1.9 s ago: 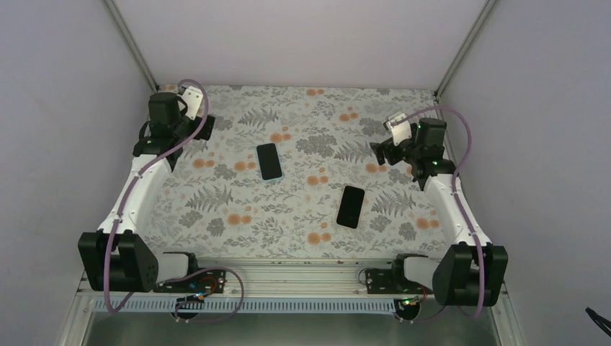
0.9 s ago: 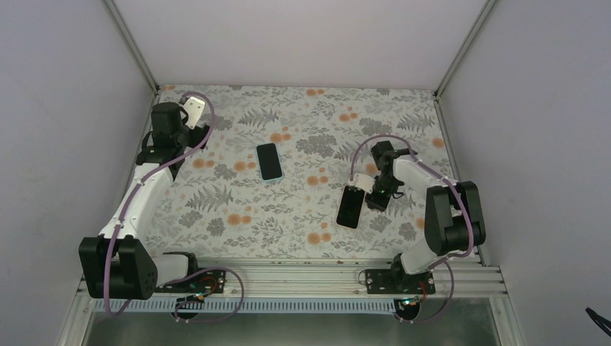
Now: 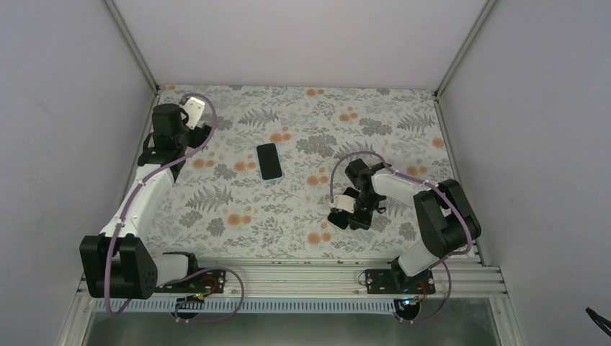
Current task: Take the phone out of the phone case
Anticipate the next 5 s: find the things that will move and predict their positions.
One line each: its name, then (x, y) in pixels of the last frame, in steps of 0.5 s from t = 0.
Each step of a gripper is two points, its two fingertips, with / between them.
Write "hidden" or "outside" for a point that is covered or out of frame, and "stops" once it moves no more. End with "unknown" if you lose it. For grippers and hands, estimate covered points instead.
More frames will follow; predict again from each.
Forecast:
black phone in pink case: (345, 207) (340, 203) (338, 203) (339, 203) (339, 198) (340, 188) (341, 184) stops
robot's left gripper: (173, 111)/(204, 124) (172, 110)/(203, 124) (171, 116)/(201, 129) (173, 115)/(203, 129) (172, 116)/(203, 130) (169, 115)/(200, 129) (167, 113)/(198, 127) (169, 117)/(200, 131) (169, 119)/(200, 133) (172, 120)/(202, 134) (183, 122)/(211, 138)
robot's right gripper: (352, 229)/(353, 228) (326, 205)/(327, 204) (328, 209)/(329, 208) (338, 230)/(338, 229) (329, 219)/(330, 218) (319, 201)/(319, 200) (331, 200)/(332, 177) (349, 184)/(350, 160) (350, 191)/(350, 169) (351, 196)/(351, 173) (351, 195)/(351, 175)

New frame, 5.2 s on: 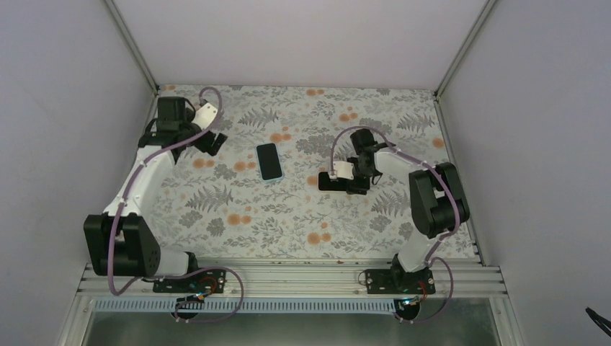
black phone in pink case: (340, 182) (312, 159) (296, 147) (289, 142) (283, 143) (279, 157) (281, 166) stops
robot's left gripper: (203, 119)/(226, 138) (255, 123)/(265, 141) (273, 139)/(279, 150) (278, 143)/(279, 146) (274, 146)/(275, 147) (258, 156)/(259, 158) (262, 167)/(263, 170) (269, 169)/(270, 171) stops
robot's right gripper: (349, 192)/(349, 172) (320, 171)/(322, 148) (306, 156)/(309, 133) (299, 150)/(303, 127) (303, 171)/(307, 139) (319, 181)/(316, 154) (312, 175)/(309, 149) stops

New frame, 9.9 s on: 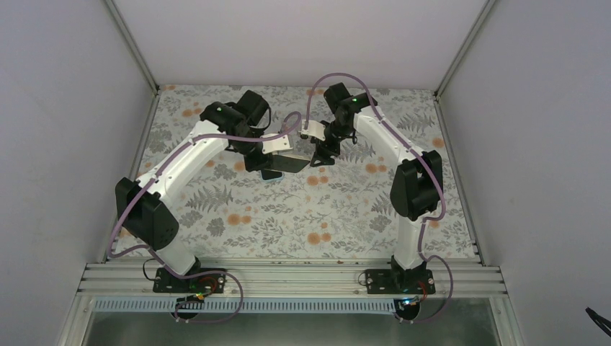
black phone in pink case: (286, 162) (287, 162) (287, 162) (302, 180) (306, 187) (304, 180) (305, 175) stops
robot's left gripper: (273, 166)/(274, 169) (273, 166)/(274, 168) (274, 165)/(274, 168) (274, 168)/(274, 170) (288, 186)/(287, 188) (285, 178)/(285, 180) stops
robot's right gripper: (312, 165)/(313, 142) (312, 164)/(313, 142) (313, 164)/(314, 140) (313, 162)/(314, 138) (311, 146)/(315, 121) (329, 172)/(330, 144) (327, 177)/(328, 151) stops

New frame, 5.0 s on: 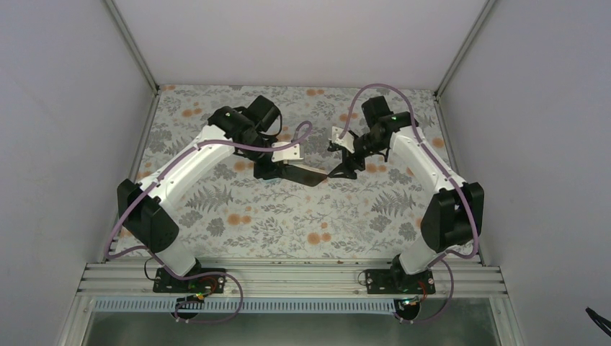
black phone in pink case: (304, 174) (306, 175) (310, 173) (308, 171) (307, 171) (307, 171) (307, 169) (308, 166) (308, 163) (302, 157) (302, 148)
robot's left gripper: (285, 174)/(285, 176) (288, 174)/(288, 176) (292, 172)/(292, 175) (290, 170)/(290, 173) (289, 170)/(289, 173) (289, 170)/(289, 173) (289, 169)/(289, 172) (291, 165)/(291, 167) (291, 160)/(291, 163) (282, 153)/(283, 155) (283, 136)/(285, 147)
robot's right gripper: (330, 175)/(330, 150) (327, 169)/(329, 145) (329, 166)/(333, 142) (335, 171)/(338, 145) (335, 172)/(337, 145) (334, 173)/(336, 148) (332, 171)/(334, 146) (324, 161)/(329, 136) (315, 166)/(310, 143) (303, 159)/(302, 156) (304, 151)/(304, 149)

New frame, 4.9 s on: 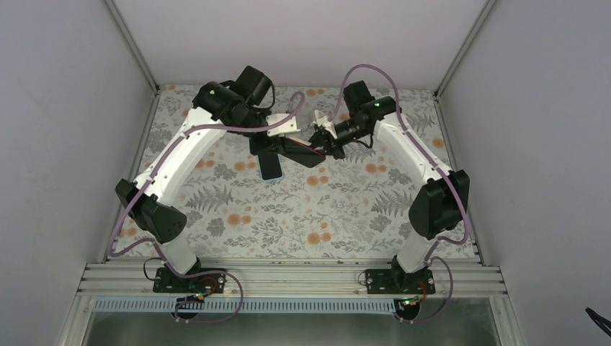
black phone in pink case: (301, 152) (309, 124) (320, 95) (328, 75) (329, 70) (331, 65) (333, 61) (328, 63) (322, 66) (320, 70) (320, 72)
robot's left gripper: (282, 143)/(283, 151) (273, 93)/(281, 117) (297, 104)/(305, 123) (320, 88)/(332, 109) (322, 83)/(334, 101) (321, 79)/(333, 95) (322, 79)/(335, 91) (319, 75)/(336, 90) (315, 77)/(329, 86) (322, 87)/(328, 90) (327, 92)/(328, 93)
robot's right gripper: (303, 154)/(303, 152) (311, 134)/(311, 133) (328, 94)/(330, 94) (331, 84)/(333, 84) (331, 83)/(333, 84) (331, 79)/(332, 79) (333, 75)/(334, 75) (330, 76)/(331, 77) (326, 75)/(327, 76) (324, 79)/(325, 79) (325, 82)/(326, 82)

